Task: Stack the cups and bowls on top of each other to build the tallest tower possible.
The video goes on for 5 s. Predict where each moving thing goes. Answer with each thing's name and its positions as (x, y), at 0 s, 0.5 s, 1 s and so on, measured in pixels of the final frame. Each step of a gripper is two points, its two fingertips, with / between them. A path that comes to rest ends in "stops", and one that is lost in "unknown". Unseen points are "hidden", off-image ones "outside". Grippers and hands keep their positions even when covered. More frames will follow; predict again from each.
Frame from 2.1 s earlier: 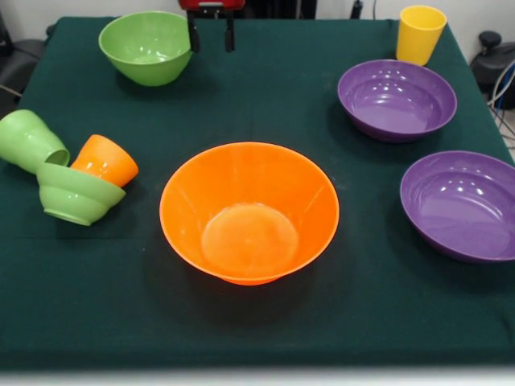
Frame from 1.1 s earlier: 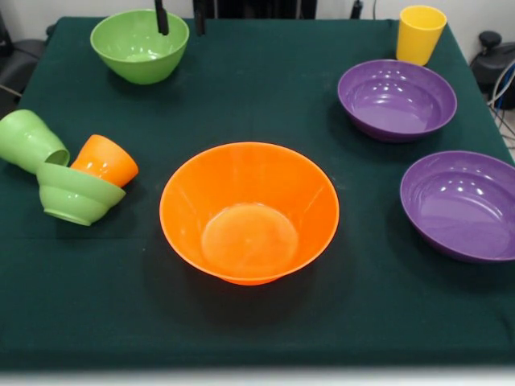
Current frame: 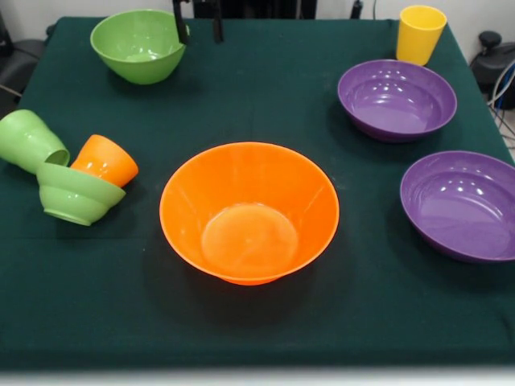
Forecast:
robot gripper: (184, 43)/(219, 42) (193, 48)/(226, 45) (188, 46)/(220, 43) (178, 35)/(212, 33) (180, 28)/(215, 27) (192, 31)/(227, 29) (192, 32)/(225, 31) (178, 21)/(212, 20) (170, 16)/(205, 15) (164, 23)/(198, 24) (159, 35)/(191, 37)

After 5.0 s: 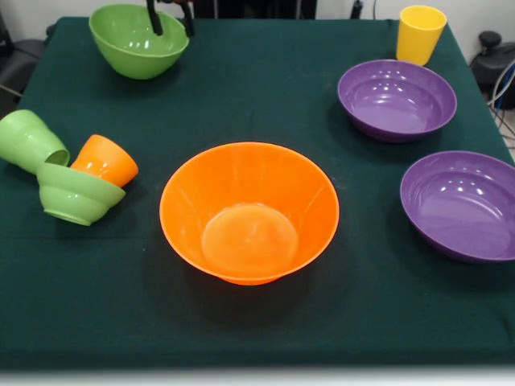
large green bowl: (139, 41) (150, 35) (149, 35) (130, 45) (123, 47) (120, 47) (121, 47) (122, 47) (129, 43) (148, 35) (157, 34)
robot gripper: (159, 34)/(191, 35) (166, 47)/(197, 47) (164, 44)/(195, 44) (150, 34)/(181, 34) (152, 34)/(183, 33) (158, 37)/(189, 36) (162, 39)/(194, 37) (164, 40)/(196, 38) (168, 47)/(200, 45) (175, 62)/(207, 59) (187, 67)/(201, 65)

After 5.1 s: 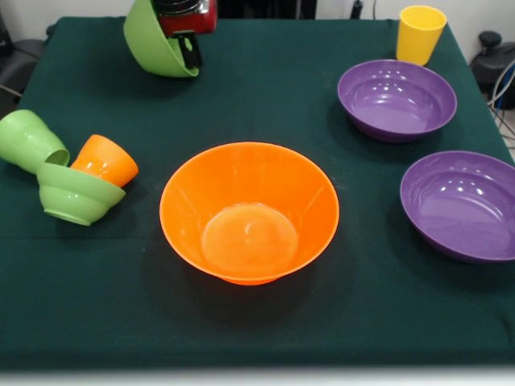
large green bowl: (159, 35) (159, 35) (157, 35) (156, 35) (153, 34) (149, 32) (151, 35) (159, 39) (155, 39) (153, 37) (145, 31)
robot gripper: (190, 68)/(199, 66) (190, 68)/(199, 66) (187, 68)/(208, 65) (184, 68)/(215, 65) (182, 68)/(212, 65) (178, 68)/(209, 65) (178, 72)/(210, 71) (186, 78)/(218, 77) (182, 78)/(214, 80) (176, 76)/(208, 81) (162, 71)/(194, 80)

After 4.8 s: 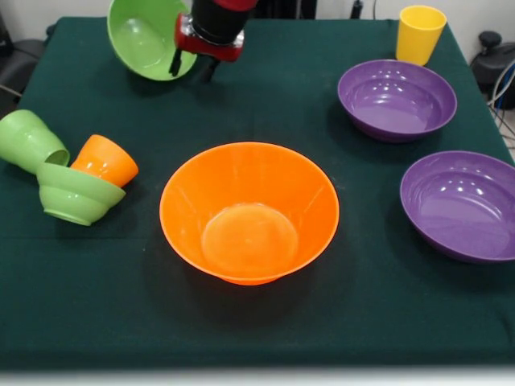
large green bowl: (152, 35) (136, 29) (115, 26) (99, 23) (87, 20) (90, 30) (87, 40) (87, 57) (85, 61) (89, 63) (102, 66)
robot gripper: (173, 75)/(205, 81) (146, 57)/(177, 70) (115, 26)/(145, 48) (106, 24)/(133, 42) (118, 35)/(131, 43) (123, 49)/(135, 56) (121, 56)/(133, 67) (118, 66)/(131, 84) (116, 69)/(130, 91) (120, 73)/(134, 93) (135, 82)/(148, 95)

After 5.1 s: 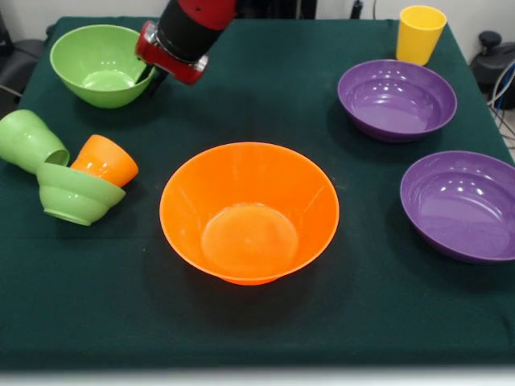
large green bowl: (103, 66) (105, 66) (110, 70) (134, 71) (146, 62) (146, 50) (141, 68) (151, 107) (180, 119) (203, 123) (216, 128)
large orange bowl: (249, 213) (249, 213) (249, 213) (249, 213) (249, 213) (249, 213) (249, 213) (249, 213) (260, 220) (279, 229) (294, 238)
robot gripper: (136, 83)/(149, 95) (138, 82)/(152, 94) (144, 85)/(157, 97) (169, 84)/(179, 99) (183, 73)/(192, 92) (185, 60)/(192, 83) (183, 76)/(188, 102) (196, 117)/(201, 142) (220, 130)/(224, 156) (242, 137)/(245, 164) (255, 143)/(258, 170)

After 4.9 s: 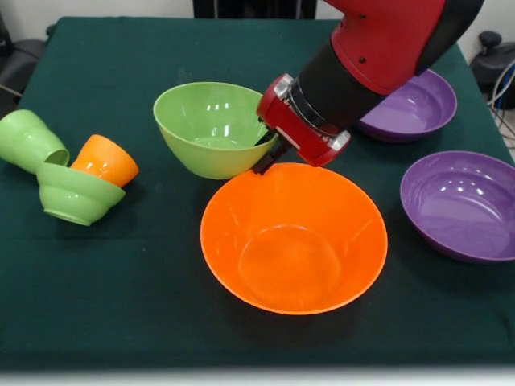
large green bowl: (217, 129) (213, 121) (169, 49) (142, 0) (137, 0) (127, 0) (108, 0) (97, 2) (98, 28) (121, 83) (169, 106)
robot gripper: (255, 146)/(257, 172) (253, 135)/(258, 159) (210, 55)/(210, 91) (183, 0)/(181, 37) (184, 0)/(180, 33) (178, 0)/(173, 35) (156, 0)/(151, 36) (146, 0)/(142, 46) (143, 16)/(144, 75) (174, 75)/(177, 128) (220, 108)/(223, 152)

